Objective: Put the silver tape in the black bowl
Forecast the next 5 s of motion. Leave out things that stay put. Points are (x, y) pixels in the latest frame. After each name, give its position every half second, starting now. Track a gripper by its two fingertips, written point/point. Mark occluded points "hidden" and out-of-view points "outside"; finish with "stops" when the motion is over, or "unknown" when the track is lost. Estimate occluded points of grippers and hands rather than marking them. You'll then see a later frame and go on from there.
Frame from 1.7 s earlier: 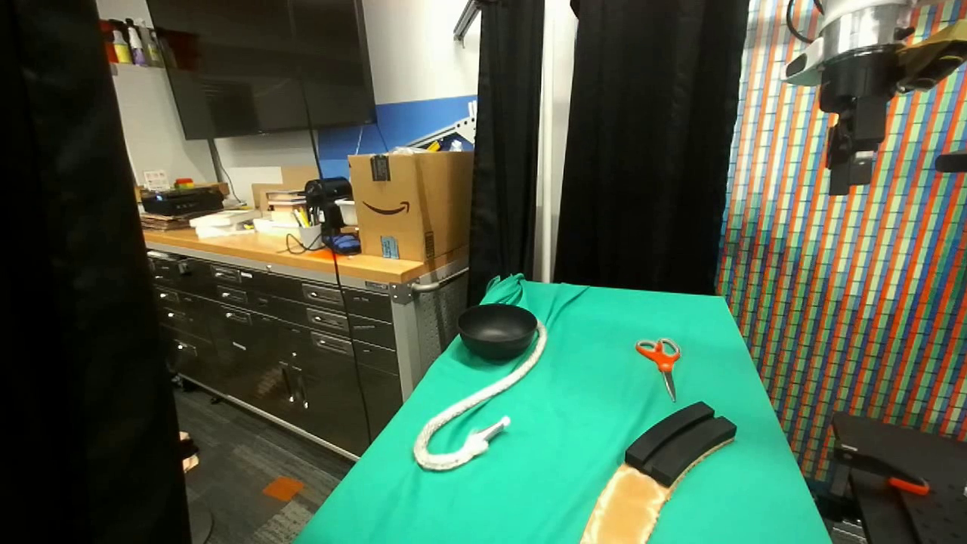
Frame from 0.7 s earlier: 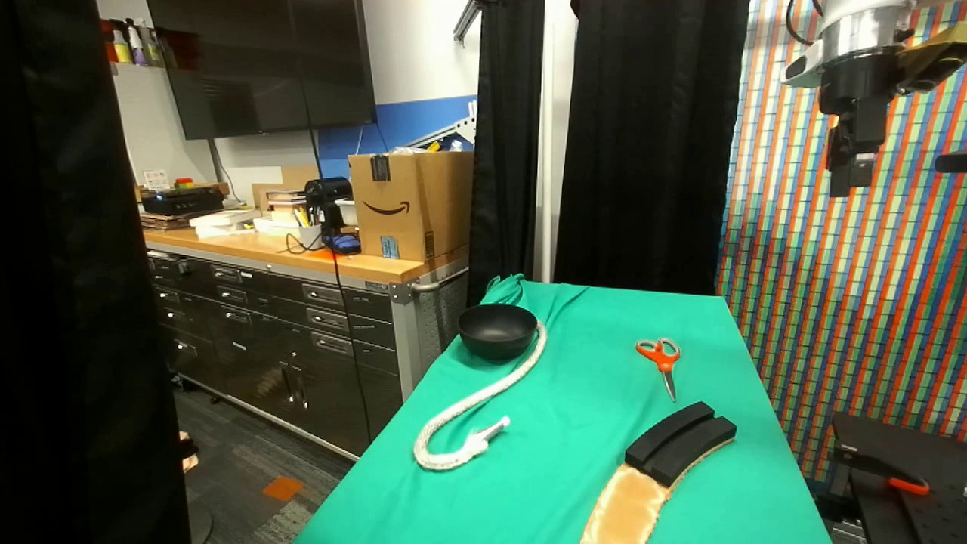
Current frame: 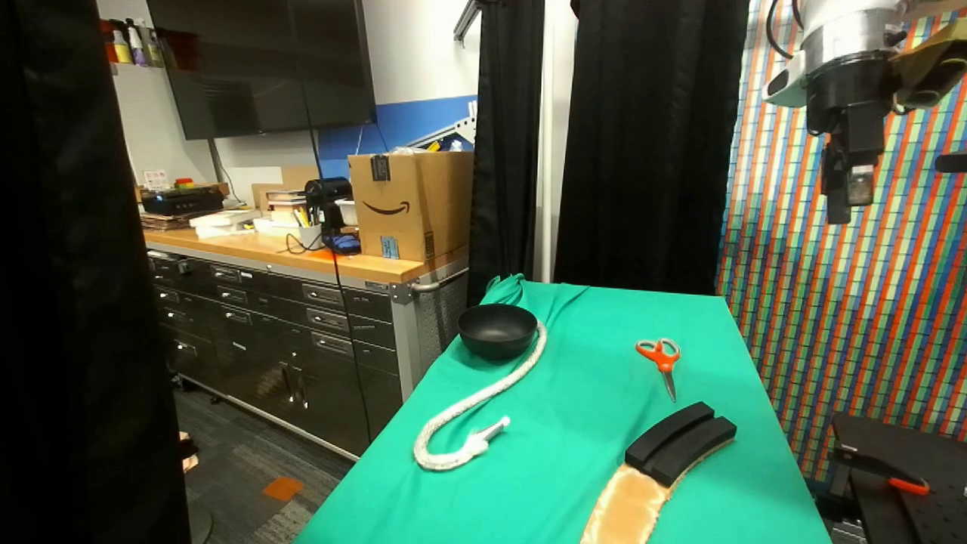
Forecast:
gripper: (840, 224)/(858, 209) (873, 306)/(900, 297) (889, 383)/(936, 417) (847, 423)/(868, 470) (807, 493)/outside (775, 525)/outside (765, 511)/outside (781, 532)/outside outside outside outside

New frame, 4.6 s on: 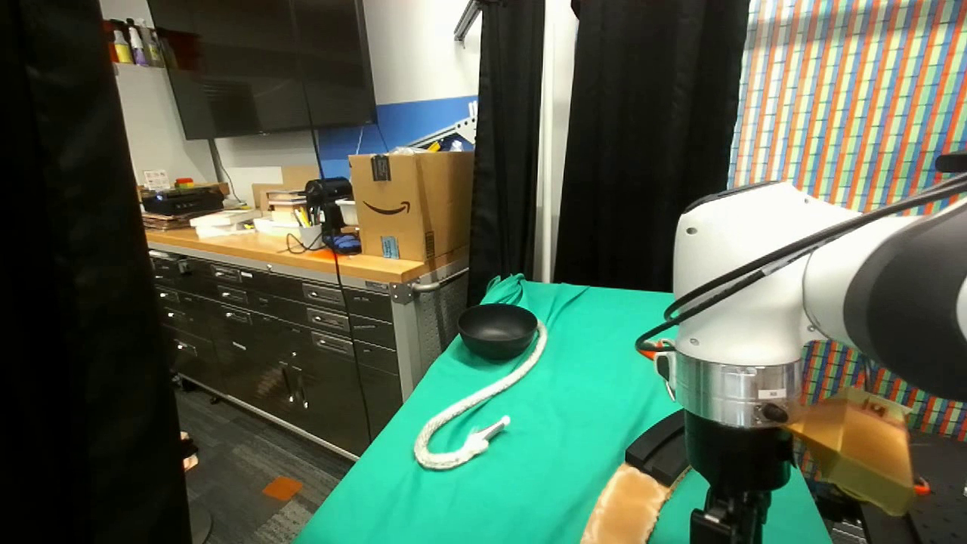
silver tape roll: hidden hidden hidden hidden hidden hidden hidden (689, 257) (610, 218) (552, 203) (522, 213)
gripper: outside outside outside outside outside outside (755, 433)/(753, 439) (710, 272)/(706, 272) (633, 230)/(626, 229) (577, 216)/(570, 215) (547, 220)/(540, 219)

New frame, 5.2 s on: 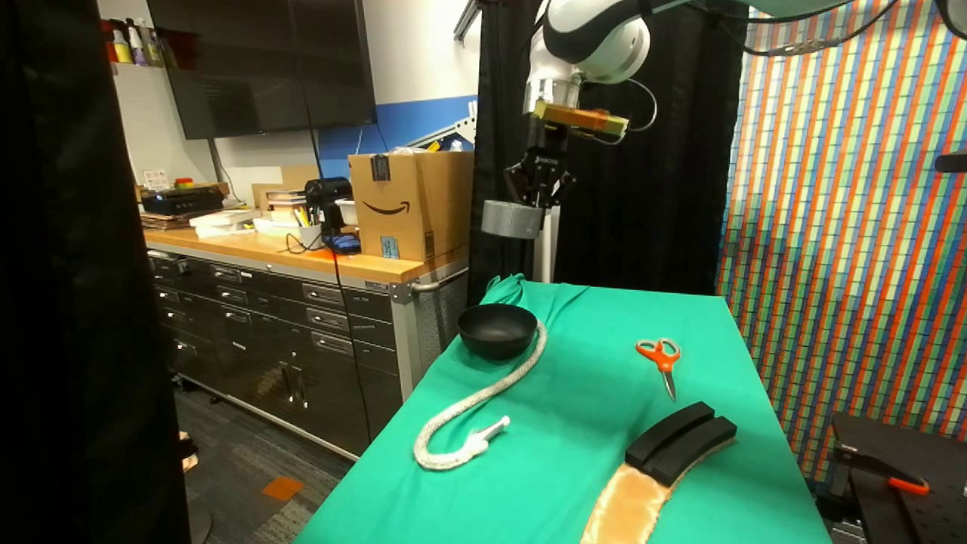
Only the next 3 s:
silver tape roll: (512, 219) (505, 254) (503, 272) (502, 284) (500, 289) (498, 297) (497, 331)
gripper: (539, 230)/(532, 229) (532, 264)/(525, 264) (528, 284)/(522, 284) (528, 296)/(522, 296) (526, 296)/(520, 296) (525, 302)/(515, 302) (536, 298)/(503, 298)

